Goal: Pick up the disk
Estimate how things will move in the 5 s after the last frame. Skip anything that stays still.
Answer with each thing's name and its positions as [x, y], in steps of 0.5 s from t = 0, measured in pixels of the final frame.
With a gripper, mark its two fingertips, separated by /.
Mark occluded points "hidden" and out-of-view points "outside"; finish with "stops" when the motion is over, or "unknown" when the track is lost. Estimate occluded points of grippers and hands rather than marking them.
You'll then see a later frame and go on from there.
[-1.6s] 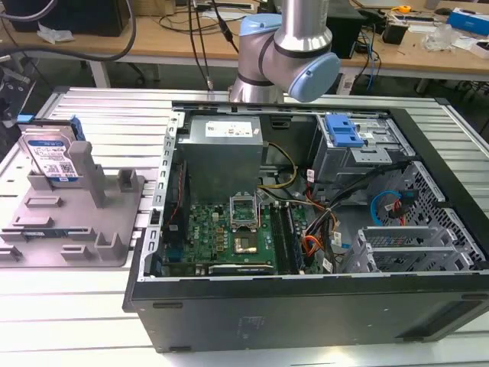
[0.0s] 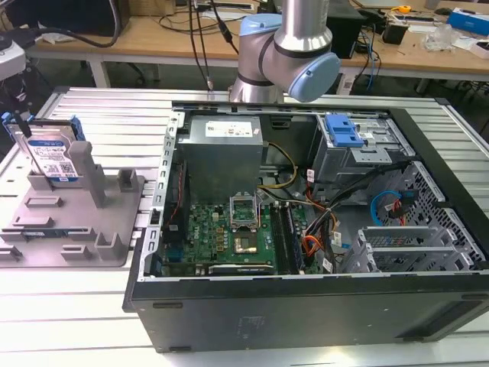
black two-finger gripper: [29, 136]/[14, 125] [31, 134]/[16, 123] [31, 133]/[18, 121] [29, 132]/[20, 120] [28, 133]/[23, 119] [27, 134]/[24, 119] [25, 134]/[26, 120] [24, 135]/[27, 120] [23, 132]/[32, 115] [16, 134]/[31, 114] [11, 125]/[27, 106]

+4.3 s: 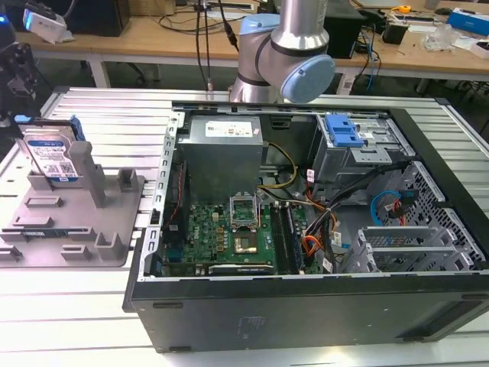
black two-finger gripper: [18, 138]/[33, 118] [13, 128]/[28, 110] [10, 124]/[26, 106] [9, 124]/[24, 106] [10, 126]/[25, 107] [13, 129]/[28, 111] [18, 134]/[31, 116] [20, 138]/[32, 120] [21, 140]/[33, 123] [22, 143]/[34, 125] [23, 144]/[35, 127]

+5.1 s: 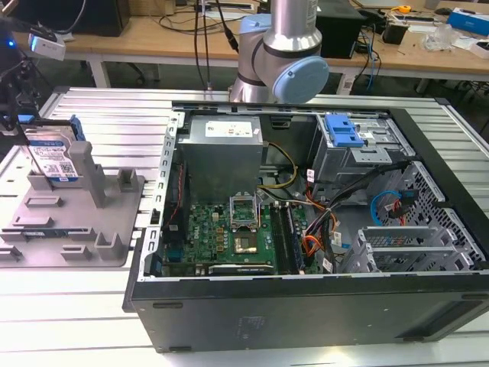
hard disk in blue caddy: [51, 151] [51, 151] [51, 151] [51, 151] [51, 151] [51, 151] [51, 151] [51, 151] [51, 151] [47, 143] [41, 129]
black two-finger gripper: [24, 144]/[35, 127] [25, 144]/[34, 129] [25, 144]/[34, 129] [25, 144]/[34, 129] [26, 144]/[33, 130] [27, 142]/[32, 133] [28, 142]/[31, 133] [28, 142]/[31, 133] [28, 142]/[31, 133] [22, 132]/[26, 123] [14, 116]/[18, 107]

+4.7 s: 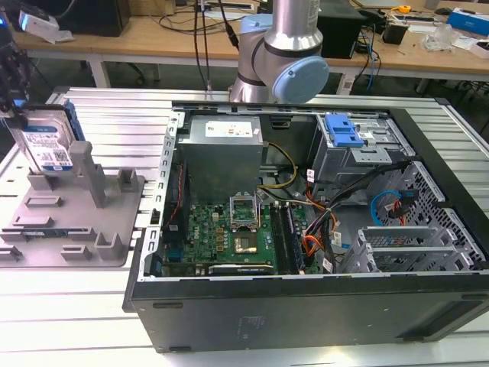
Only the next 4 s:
hard disk in blue caddy: [46, 139] [38, 122] [31, 107] [24, 92] [17, 73] [11, 59] [7, 50] stops
black two-finger gripper: [20, 128]/[24, 119] [9, 108]/[14, 99] [2, 91]/[5, 81] [0, 82]/[2, 73] outside outside outside outside outside

